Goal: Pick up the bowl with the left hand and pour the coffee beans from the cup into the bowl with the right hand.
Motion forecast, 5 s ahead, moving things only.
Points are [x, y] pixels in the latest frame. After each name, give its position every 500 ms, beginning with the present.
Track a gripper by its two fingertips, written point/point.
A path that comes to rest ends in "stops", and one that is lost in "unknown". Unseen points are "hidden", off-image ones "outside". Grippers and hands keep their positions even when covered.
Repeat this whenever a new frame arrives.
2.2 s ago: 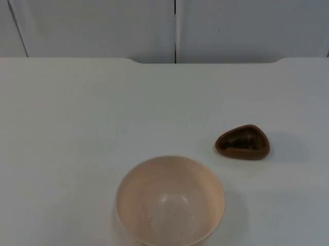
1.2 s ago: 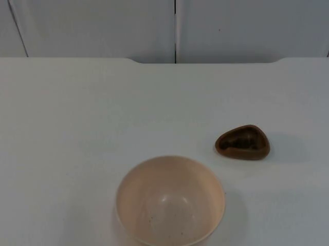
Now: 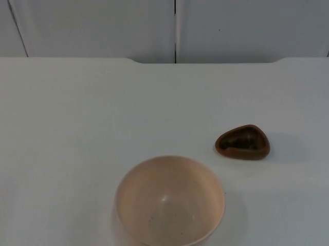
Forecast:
pink bowl: [170, 202] [170, 202] [170, 202] [170, 202] [170, 202] [170, 202] [168, 201] [158, 198] [157, 178] [143, 140] [136, 140]
robot's left gripper: outside outside/[4, 92] outside/[43, 100] [53, 143]/[105, 138] [64, 188]/[115, 183] [86, 200]/[136, 196] [93, 202]/[134, 199] [114, 200]/[119, 199] [122, 183]/[123, 183] [100, 134]/[101, 134] [94, 142]/[95, 142]

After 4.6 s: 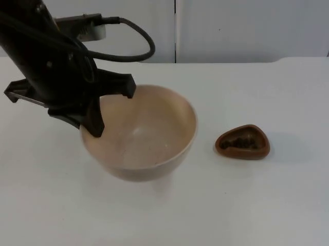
pink bowl: [139, 133] [135, 142] [117, 137] [119, 137] [119, 136] [118, 136] stops
robot's left gripper: [99, 135]/[100, 135] [94, 143]/[94, 143] [74, 140]/[74, 140] [75, 138]/[76, 138] [76, 137]/[76, 137] [75, 136]/[76, 136] [76, 136]/[76, 136] stops
robot's right gripper: outside outside outside outside outside outside outside outside [279, 50]/[328, 44] [268, 88]/[314, 82] [257, 117]/[299, 112]

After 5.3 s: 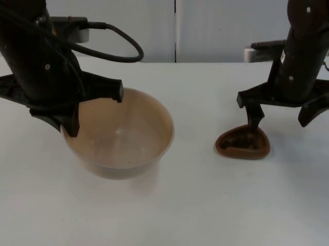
pink bowl: [118, 133] [118, 132] [118, 131] [119, 131] [119, 131] [119, 131] [119, 131] [119, 130] [120, 128] [120, 126] [120, 125]
brown wooden cup: [243, 142] [243, 142] [247, 141] [252, 139] [253, 136] [255, 122] [263, 105] [285, 74] [284, 71] [260, 66] [224, 60]
coffee beans: [240, 144] [240, 144] [243, 142] [248, 139] [248, 137] [250, 125] [257, 108] [278, 78] [275, 75] [250, 70] [214, 66]
robot's right gripper: [256, 131]/[293, 127] [255, 141]/[289, 137] [257, 142]/[283, 139] [266, 140]/[272, 139] [266, 137]/[273, 137] [270, 119]/[276, 118] [278, 99]/[285, 98] [304, 67]/[311, 66] [306, 68]/[312, 67] [271, 56]/[277, 55] [205, 36]/[211, 34]

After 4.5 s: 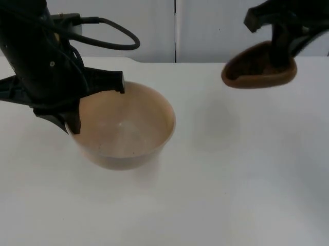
brown wooden cup: [260, 66] [224, 60] [187, 54] [175, 48] [166, 24] [158, 4] [156, 0] stops
coffee beans: [250, 70] [214, 66] [177, 63] [164, 59] [155, 39] [147, 23] [143, 15] [139, 24] [134, 67] [129, 112] [123, 151]
robot's right gripper: [271, 56]/[277, 55] [205, 36]/[211, 34] [189, 40]/[194, 37] [179, 26]/[183, 20] outside outside outside outside outside outside outside

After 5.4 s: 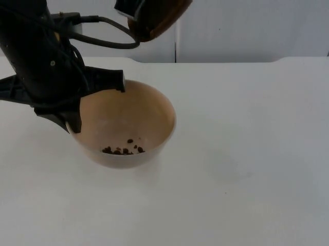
pink bowl: [121, 124] [121, 124] [121, 124] [120, 124] [118, 124] [121, 131] [124, 138] [125, 150] [124, 156] stops
brown wooden cup: [160, 7] [188, 0] [206, 7] [233, 45] [255, 95] [260, 122] [264, 149] [266, 159] stops
coffee beans: [123, 152] [123, 152] [123, 152] [123, 152] [120, 152] [121, 158] [123, 165] [124, 176] [125, 182] [124, 179] [124, 177]
robot's left gripper: [78, 130]/[78, 130] [78, 130]/[78, 130] [78, 130]/[78, 130] [77, 129]/[78, 129] [75, 127]/[75, 127] [77, 124]/[78, 124] [82, 128]/[82, 128] [91, 154]/[91, 154] [90, 157]/[91, 157] [73, 157]/[103, 162] [64, 112]/[108, 117]
robot's right gripper: outside outside outside [247, 43]/[253, 41] [274, 95]/[280, 93] [286, 133]/[292, 132] [281, 156]/[287, 155] [280, 155]/[286, 154] [280, 155]/[286, 154] [278, 156]/[287, 154] [269, 124]/[302, 121]

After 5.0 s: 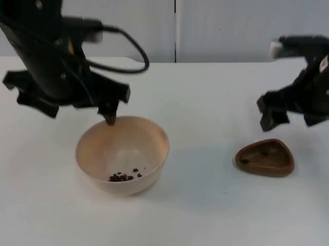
robot's left gripper: [64, 112]/[108, 117] outside outside outside outside outside outside outside outside outside outside
robot's right gripper: [269, 124]/[302, 121] [321, 14]/outside outside outside outside outside outside outside outside outside outside

